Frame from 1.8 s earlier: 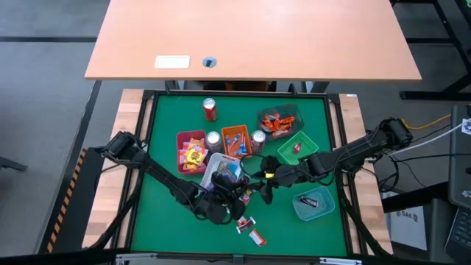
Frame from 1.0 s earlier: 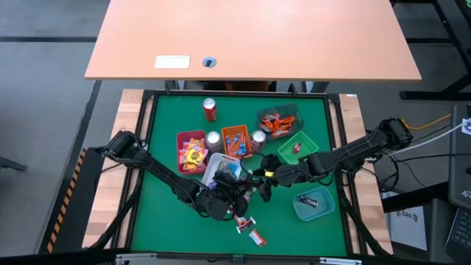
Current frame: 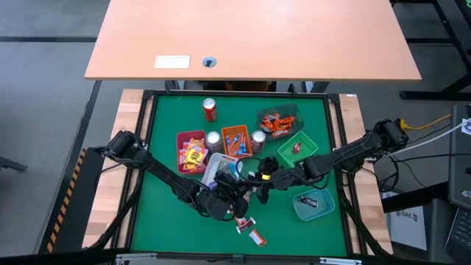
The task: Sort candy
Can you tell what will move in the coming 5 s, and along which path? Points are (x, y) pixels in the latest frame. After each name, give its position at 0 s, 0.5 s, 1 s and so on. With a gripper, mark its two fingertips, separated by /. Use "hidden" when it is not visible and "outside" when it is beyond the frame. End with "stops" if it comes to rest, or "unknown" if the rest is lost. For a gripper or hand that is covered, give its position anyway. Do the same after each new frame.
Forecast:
brown mini chocolate bar: (249, 192) hidden hidden hidden hidden hidden hidden hidden hidden hidden (305, 208)
robot's left gripper: (249, 183)/(251, 186) (249, 185)/(253, 190) (250, 196)/(253, 203) (251, 201)/(252, 208) (251, 203)/(251, 210) (249, 205)/(250, 212) stops
robot's right gripper: (247, 180)/(248, 176) (248, 183)/(249, 181) (273, 198)/(273, 197) (304, 204)/(304, 201) (310, 203)/(311, 200) (307, 207)/(308, 202) (312, 220)/(313, 210) (289, 230)/(291, 223) (269, 232)/(269, 225) (264, 239)/(266, 230) (258, 240)/(260, 231)

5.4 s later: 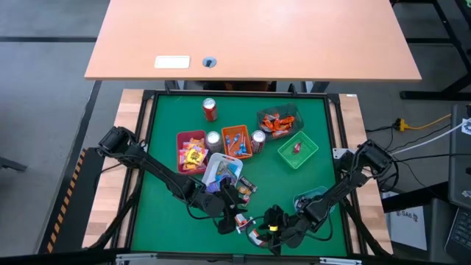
orange and white candy packet: (258, 238) (258, 237) (257, 236) (259, 236) (269, 189) (276, 144) (281, 124) stops
robot's left gripper: (247, 204)/(247, 211) (247, 204)/(247, 211) (247, 204)/(247, 211) (247, 204)/(247, 211) (247, 204)/(247, 211) (247, 204)/(247, 211) (246, 207)/(246, 214) (244, 211)/(244, 218) (241, 215)/(240, 222) (242, 226)/(241, 234) (252, 220)/(250, 227)
robot's right gripper: (256, 237)/(258, 228) (254, 240)/(256, 231) (255, 239)/(256, 232) (257, 238)/(257, 235) (265, 208)/(266, 204) (282, 133)/(284, 130) (289, 115)/(291, 113) (293, 109)/(297, 106) stops

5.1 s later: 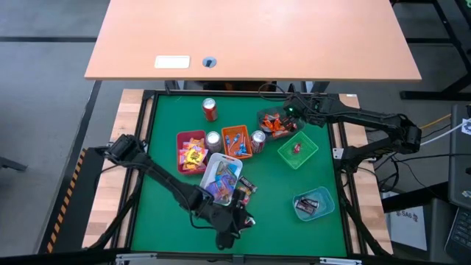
orange and white candy packet: hidden hidden (241, 220) (241, 220) (241, 220) (241, 220) (249, 208) (261, 179) (274, 150) (277, 135) (277, 124)
robot's left gripper: (253, 219)/(251, 226) (250, 220)/(247, 227) (243, 221)/(239, 227) (242, 217)/(238, 222) (240, 215)/(237, 220) (239, 217)/(237, 220) (247, 221)/(246, 223) (270, 193)/(270, 195) (275, 151)/(275, 154) (278, 123)/(279, 126) (272, 110)/(276, 116)
robot's right gripper: (291, 111)/(299, 105) (291, 111)/(299, 105) (291, 111)/(299, 106) (291, 111)/(298, 106) (291, 111)/(298, 106) (291, 111)/(298, 106) (291, 114)/(298, 108) (284, 139)/(288, 131) (285, 162)/(287, 153) (285, 176)/(286, 166) (285, 180)/(286, 170)

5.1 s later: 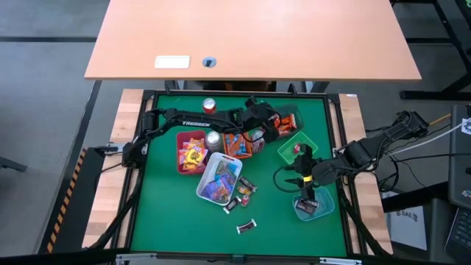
brown mini chocolate bar: (246, 226) (246, 226) (246, 226) (246, 226) (246, 226) (246, 226) (250, 226) (255, 227) (270, 223) (294, 214) (311, 207)
robot's left gripper: (272, 110)/(277, 117) (260, 123)/(264, 132) (239, 139)/(241, 149) (222, 161)/(224, 171) (221, 177)/(224, 186) (223, 182)/(226, 192) (224, 183)/(227, 192) (224, 183)/(227, 192) (225, 187)/(227, 197) (224, 191)/(226, 201) (224, 191)/(226, 201)
robot's right gripper: (285, 181)/(285, 170) (272, 202)/(270, 192) (260, 216)/(258, 206) (254, 231)/(251, 221) (253, 232)/(250, 222) (253, 229)/(250, 219) (252, 227)/(250, 221) (254, 227)/(253, 226) (274, 221)/(274, 221) (302, 212)/(302, 212) (319, 208)/(319, 207)

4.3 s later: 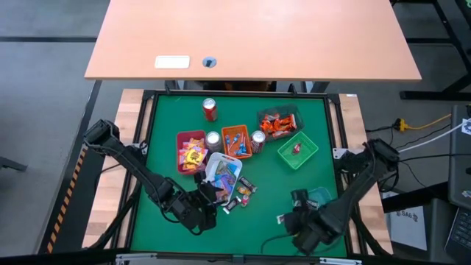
brown mini chocolate bar: (287, 217) (304, 210) (316, 204) (319, 201) hidden hidden (320, 200) stops
robot's left gripper: (224, 191)/(226, 201) (224, 191)/(226, 201) (224, 191)/(226, 201) (224, 191)/(226, 201) (224, 191)/(226, 201) (224, 191)/(226, 201) (220, 189)/(222, 199) (213, 182)/(215, 193) stops
robot's right gripper: (292, 216)/(292, 215) (316, 207)/(316, 207) (322, 208)/(322, 206) (321, 211)/(323, 202) (311, 210)/(311, 200) (265, 204)/(264, 194) (249, 212)/(246, 203) (246, 206)/(243, 197) (250, 204)/(246, 196) (249, 203)/(248, 200) (265, 191)/(264, 188)

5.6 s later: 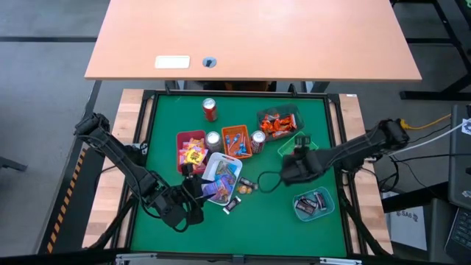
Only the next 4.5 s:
brown mini chocolate bar: (232, 205) (232, 205) (232, 205) (232, 205) (232, 205) (232, 205) (232, 205) (232, 205) (232, 208) (242, 211)
robot's right gripper: (296, 156)/(296, 153) (307, 147)/(307, 144) (308, 148)/(309, 140) (281, 163)/(284, 155) (253, 189)/(252, 179) (244, 196)/(243, 187) (237, 205)/(236, 196) (237, 208)/(236, 199) (236, 205)/(236, 203) (250, 205)/(250, 205)

